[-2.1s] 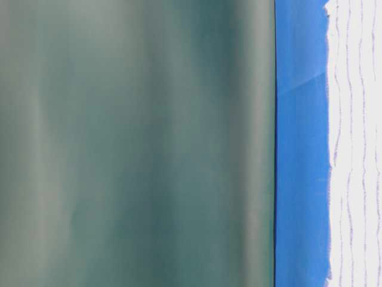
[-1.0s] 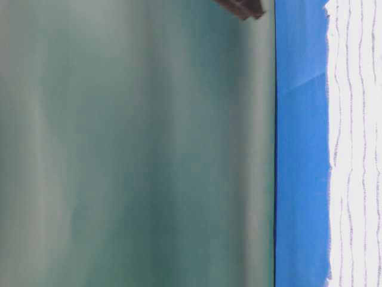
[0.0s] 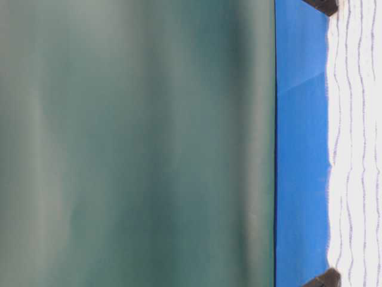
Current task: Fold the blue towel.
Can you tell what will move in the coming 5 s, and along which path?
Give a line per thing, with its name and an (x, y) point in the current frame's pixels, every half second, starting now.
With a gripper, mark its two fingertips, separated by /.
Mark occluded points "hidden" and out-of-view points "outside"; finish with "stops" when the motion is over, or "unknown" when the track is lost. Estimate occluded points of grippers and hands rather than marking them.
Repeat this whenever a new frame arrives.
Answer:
white towel with blue stripes: (357, 143) (356, 143) (353, 141) (348, 135) (352, 132) (356, 130) (359, 129) hidden hidden hidden hidden
left gripper: (337, 271)/(340, 277) (331, 271)/(334, 274) (330, 273)/(332, 276) outside outside outside outside outside outside outside outside
right gripper: (331, 14)/(335, 11) (330, 17)/(334, 14) (319, 20)/(324, 17) (295, 25)/(300, 22) outside outside outside outside outside outside outside

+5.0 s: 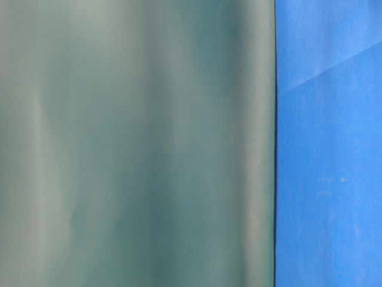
white towel with blue stripes: hidden hidden (380, 60) (373, 128) (327, 142) (319, 136) (302, 68) (295, 52) (315, 67) (325, 116) (329, 134)
left gripper: outside outside outside outside outside (261, 284)/(265, 286) (259, 111)/(264, 115) (280, 18)/(286, 22) (308, 14)/(314, 17) (346, 82)/(353, 85) (376, 134)/(378, 139)
right gripper: outside outside outside outside outside outside (154, 2)/(159, 1) (169, 47)/(175, 43) (197, 100)/(202, 95) (231, 149)/(235, 145) (240, 164)/(244, 160)

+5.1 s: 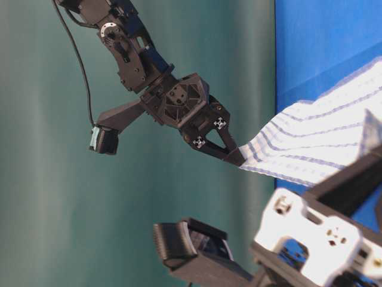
white towel with blue stripes: (329, 135) (333, 140) (339, 142) (342, 144) (343, 145) (343, 145) (343, 145) (343, 145) (340, 146) (331, 146) (322, 145)
left gripper: (381, 143)/(381, 148) (381, 195)/(381, 201) (381, 197)/(381, 206) (351, 239)/(358, 256) (284, 249)/(297, 264) (267, 222)/(279, 235) (291, 193)/(298, 201) (309, 168)/(312, 171) (304, 169)/(308, 173) (287, 174)/(290, 177) (268, 179)/(272, 182)
right gripper: (241, 165)/(245, 161) (241, 165)/(245, 161) (261, 164)/(265, 160) (249, 166)/(254, 162) (229, 127)/(234, 123) (245, 108)/(250, 103) (283, 113)/(287, 108) (311, 119)/(315, 114) (306, 117)/(310, 112) (287, 114)/(292, 109) (267, 110)/(272, 106)

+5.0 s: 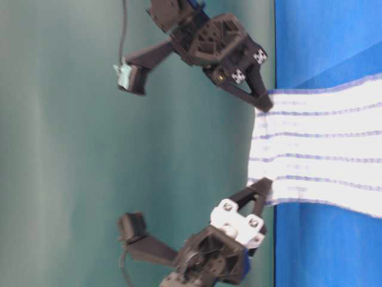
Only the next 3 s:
white towel with blue stripes: (322, 145) (316, 145) (343, 141) (365, 142) (369, 145) stops
left gripper: (267, 179)/(272, 182) (272, 182)/(278, 186) (343, 194)/(350, 201) (378, 206)/(380, 214) (380, 207)/(381, 230) (311, 216)/(332, 246) (208, 266)/(223, 276)
right gripper: (266, 111)/(272, 106) (274, 90)/(281, 83) (330, 73)/(338, 65) (373, 70)/(376, 61) (366, 68)/(381, 46) (292, 59)/(319, 28) outside

